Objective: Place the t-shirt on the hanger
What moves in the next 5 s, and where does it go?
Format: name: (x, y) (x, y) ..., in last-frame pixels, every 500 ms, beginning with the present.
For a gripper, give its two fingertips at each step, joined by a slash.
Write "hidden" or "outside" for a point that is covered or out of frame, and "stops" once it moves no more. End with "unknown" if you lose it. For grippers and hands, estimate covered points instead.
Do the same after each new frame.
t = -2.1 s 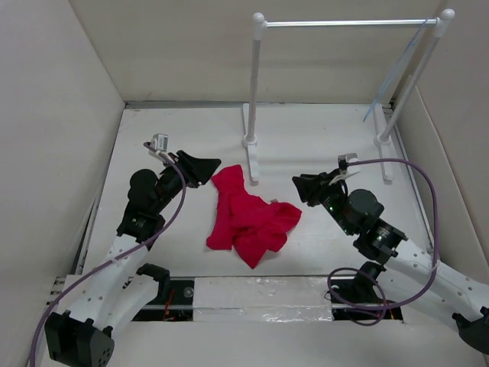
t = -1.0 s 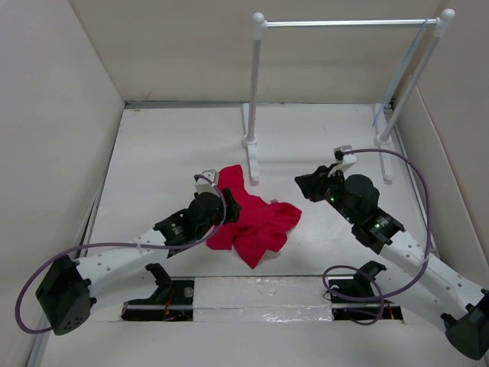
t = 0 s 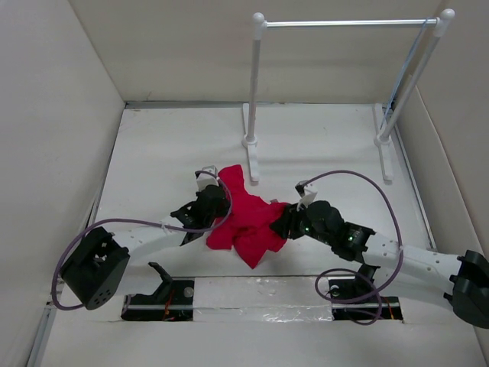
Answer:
robot's left gripper: (223, 201)/(225, 200) (228, 183)/(228, 183) (217, 172)/(217, 172) (210, 178)/(210, 178) (213, 179)/(213, 179) (215, 177)/(215, 177) (213, 170)/(213, 170) (245, 124)/(246, 124) (234, 175)/(236, 175) (251, 190)/(259, 194) (268, 198)/(276, 203)
robot's right gripper: (269, 224)/(278, 221) (273, 234)/(274, 234) (276, 229)/(276, 229) (258, 187)/(266, 181) (246, 189)/(255, 177) (243, 188)/(248, 178) (254, 185)/(254, 185) (249, 192)/(250, 192) (271, 195)/(271, 195) (275, 194)/(275, 194) (291, 224)/(291, 224)

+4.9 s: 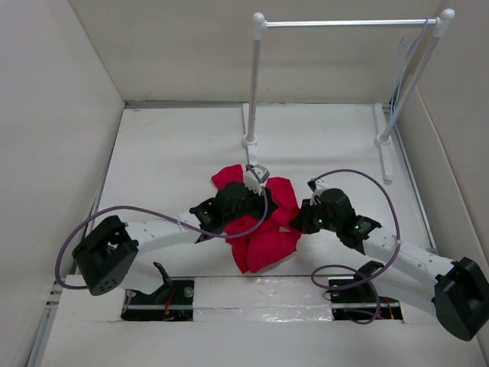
red t-shirt: (258, 220) (259, 221) (260, 221) (252, 216) (241, 207) (246, 222) stops
robot's left gripper: (268, 199)/(276, 204) (283, 203)/(290, 209) (291, 208)/(299, 215) (290, 206)/(290, 206) (220, 154)/(220, 154) (246, 184)/(246, 184) (257, 187)/(257, 187) (263, 188)/(263, 188) (262, 191)/(262, 191) stops
robot's right gripper: (290, 223)/(290, 223) (296, 228)/(296, 228) (297, 227)/(297, 227) (298, 224)/(298, 224) (234, 183)/(235, 183) (275, 191)/(275, 191) (281, 193)/(283, 193) (303, 171)/(303, 171) (400, 78)/(413, 86) (396, 79)/(411, 86) (388, 80)/(398, 84)

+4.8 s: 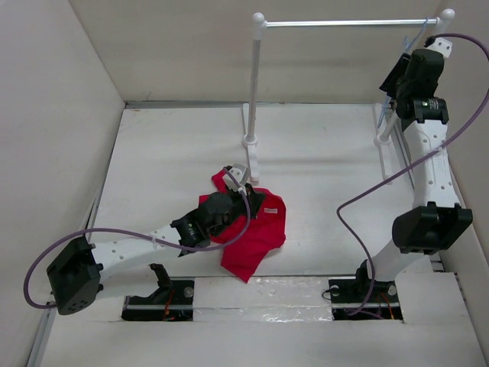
red t-shirt: (246, 224) (246, 224) (246, 224) (246, 224) (246, 224) (242, 222) (242, 222) (241, 221) (241, 221) (240, 217) (234, 205)
light blue wire hanger: (396, 73) (399, 68) (403, 62) (384, 73) (336, 122) (310, 172) (311, 202) (302, 208) (291, 207) (258, 198) (236, 183)
robot's left gripper: (264, 193)/(264, 193) (264, 193)/(264, 193) (265, 194)/(265, 194) (265, 194)/(265, 194) (260, 190)/(260, 190) (240, 173)/(240, 173) (243, 163)/(243, 163) (244, 164)/(244, 164) (244, 163)/(244, 163) (237, 165)/(237, 165) (226, 169)/(226, 169)
robot's right gripper: (391, 78)/(404, 84) (393, 82)/(393, 82) (395, 72)/(395, 72) (372, 90)/(372, 90) (337, 122)/(337, 122) (315, 193)/(315, 193) (320, 224)/(320, 224) (314, 230)/(314, 230) (298, 222)/(298, 222) (260, 218)/(260, 218) (251, 196)/(251, 196)

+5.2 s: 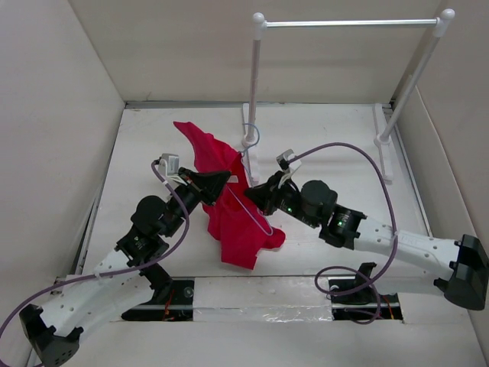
light blue wire hanger: (230, 174) (232, 172) (233, 169) (235, 166) (233, 172) (231, 173) (229, 171) (221, 167) (223, 169) (219, 166) (218, 154)
robot's left gripper: (228, 171)/(228, 171) (236, 174)/(236, 174) (222, 163)/(228, 166) (215, 150)/(225, 148) (226, 147)/(238, 143) (229, 147)/(233, 145) (225, 151)/(226, 151) (222, 152)/(222, 152) (224, 153)/(225, 153) (220, 149)/(220, 149) (220, 135)/(221, 135)
robot's right gripper: (245, 188)/(246, 188) (226, 187)/(226, 187) (238, 186)/(238, 186) (246, 191)/(246, 191) (244, 196)/(244, 196) (236, 198)/(236, 198) (231, 205)/(236, 199) (251, 209)/(251, 209) (244, 224)/(253, 216) (242, 221)/(242, 221) (233, 242)/(233, 242)

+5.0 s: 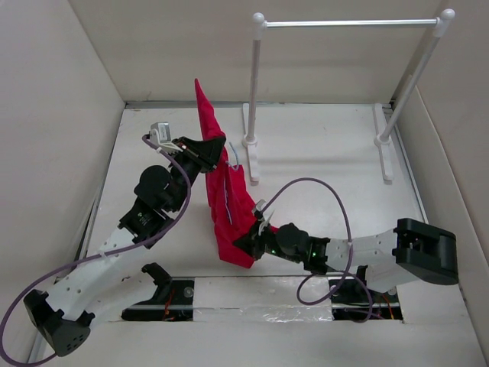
red t-shirt: (231, 190) (232, 182) (234, 200) (236, 211) (236, 213) (236, 215) (237, 214) (238, 213) (237, 213) (237, 213) (243, 207)
light blue wire hanger: (218, 154) (220, 148) (225, 174) (226, 188) (228, 192) (229, 194) (229, 194) (228, 194) (228, 194) (228, 193) (244, 192)
robot's left gripper: (220, 135)/(221, 135) (220, 124)/(221, 124) (225, 155)/(225, 155) (225, 166)/(225, 166) (228, 173)/(228, 173) (229, 174)/(230, 174) (228, 175)/(228, 175) (217, 171)/(228, 168) (217, 174)/(220, 174) (216, 167)/(216, 167) (207, 142)/(207, 142)
robot's right gripper: (233, 242)/(233, 242) (230, 250)/(230, 250) (229, 240)/(229, 240) (229, 266)/(239, 253) (237, 229)/(246, 221) (229, 205)/(240, 198) (234, 190)/(234, 190) (241, 183)/(241, 183) (243, 181)/(243, 181) (242, 186)/(242, 186) (256, 193)/(256, 193)

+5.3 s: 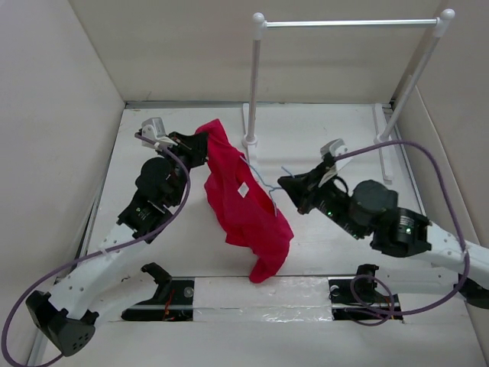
red t-shirt: (247, 204) (254, 200) (259, 202) (262, 201) (264, 201) (265, 202) (266, 203) (265, 205) (263, 206) (259, 205) (255, 202)
light blue wire hanger: (254, 191) (266, 183) (272, 183) (277, 182) (281, 181) (283, 182) (284, 183) (277, 182) (269, 180) (264, 180) (259, 178)
robot's left gripper: (203, 131)/(203, 131) (180, 116)/(188, 113) (192, 150)/(205, 146) (200, 157)/(215, 153) (209, 147)/(209, 147) (178, 139)/(178, 139) (180, 149)/(187, 145) (235, 161)/(240, 161) (259, 170)/(262, 170) (265, 167)/(268, 166) (265, 161)/(265, 161)
robot's right gripper: (280, 175)/(280, 175) (273, 164)/(273, 164) (290, 160)/(290, 160) (298, 156)/(298, 156) (301, 156)/(301, 156) (311, 157)/(311, 157) (302, 155)/(302, 155) (283, 148)/(284, 148) (274, 151)/(274, 151) (270, 158)/(270, 158) (268, 164)/(273, 160)

